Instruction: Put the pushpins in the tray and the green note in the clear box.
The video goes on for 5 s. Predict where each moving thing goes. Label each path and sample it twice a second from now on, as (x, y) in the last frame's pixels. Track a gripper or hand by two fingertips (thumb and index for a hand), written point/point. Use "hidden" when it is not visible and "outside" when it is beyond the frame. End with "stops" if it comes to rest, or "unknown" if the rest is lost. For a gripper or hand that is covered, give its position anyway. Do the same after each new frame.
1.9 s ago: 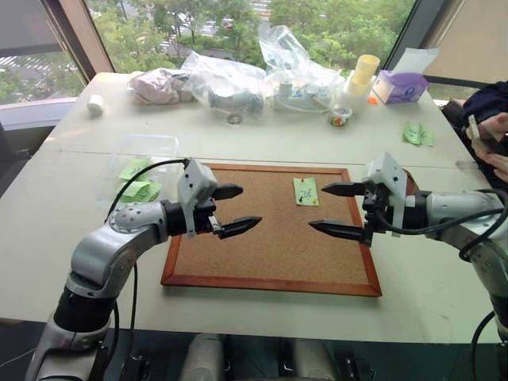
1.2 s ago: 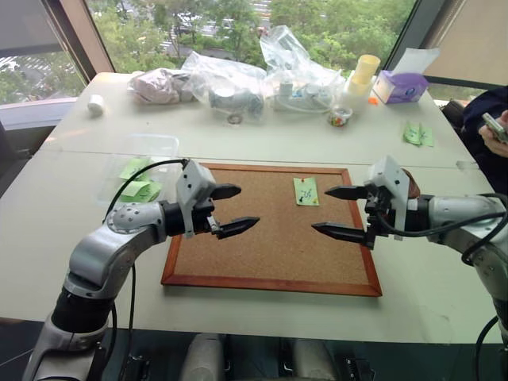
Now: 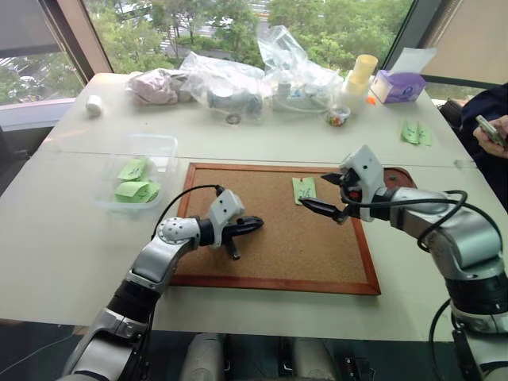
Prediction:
red pushpin: (302, 180) (299, 180) (297, 179) (297, 179) (297, 179) (297, 175) (308, 160) hidden hidden hidden hidden
right gripper: (298, 199)/(320, 176) (294, 190)/(312, 174) (291, 182)/(305, 172) (289, 183)/(299, 175) (293, 180)/(297, 177) (296, 175)/(298, 173) (306, 160)/(309, 158) (402, 151)/(406, 150) (403, 167)/(407, 167) (390, 162)/(415, 165) (355, 155)/(389, 154)
human hand on the left: (490, 123)/(475, 133) (482, 124)/(469, 134) (474, 125)/(464, 134) (471, 125)/(462, 134) (469, 126)/(460, 136) (468, 126)/(460, 136) (468, 127)/(459, 136) (466, 127)/(460, 138) (468, 129)/(460, 138) stops

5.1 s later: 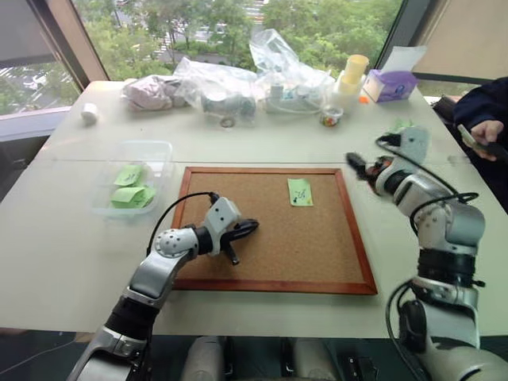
green paper note: (300, 191) (300, 191) (300, 191) (300, 191) (297, 191) (297, 191) (297, 191) (297, 191) (296, 191) (293, 190) (295, 182)
yellow pushpin: (309, 201) hidden (309, 201) (309, 201) hidden hidden hidden (383, 176) stops
right gripper: (348, 154)/(383, 151) (303, 202)/(318, 192) (302, 205)/(315, 196) (306, 202)/(310, 198) (352, 161)/(355, 159) (391, 175)/(395, 174) (377, 171)/(403, 171) (300, 177)/(328, 172) (281, 203)/(298, 192) (290, 201)/(293, 198) (288, 193)/(291, 190)

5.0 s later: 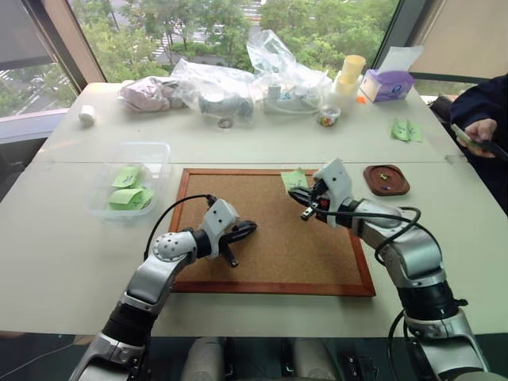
green paper note: (295, 182) (284, 191) (283, 191) (280, 184) (268, 187) (253, 187) (257, 187) (254, 187) (251, 185) (161, 139) (124, 156)
dark green pushpin: (291, 192) (283, 203) (282, 204) (279, 198) (279, 198) hidden hidden hidden hidden hidden (389, 179)
left gripper: (256, 226)/(254, 223) (254, 231)/(244, 218) (266, 175)/(260, 175) (283, 187)/(275, 186) (269, 185)/(266, 184) (254, 184)/(251, 183) (257, 184)/(255, 183) (255, 184)/(252, 183) (252, 183)/(250, 182) (161, 137)/(158, 137) (125, 160)/(121, 159)
right gripper: (288, 193)/(291, 190) (281, 206)/(283, 201) (279, 206)/(281, 202) (277, 201)/(279, 196) (315, 180)/(318, 177) (382, 158)/(386, 156) (400, 171)/(408, 170) (390, 171)/(418, 171) (371, 156)/(407, 157) (308, 197)/(329, 180) (288, 207)/(305, 181)
human hand on the left: (465, 131)/(457, 139) (465, 131)/(457, 139) (469, 132)/(461, 140) (470, 133)/(462, 141) (472, 133)/(464, 141) (472, 132)/(464, 141) (468, 132)/(460, 140) (469, 132)/(460, 140) (468, 131)/(460, 139) (468, 131)/(460, 139) (475, 135)/(468, 143)

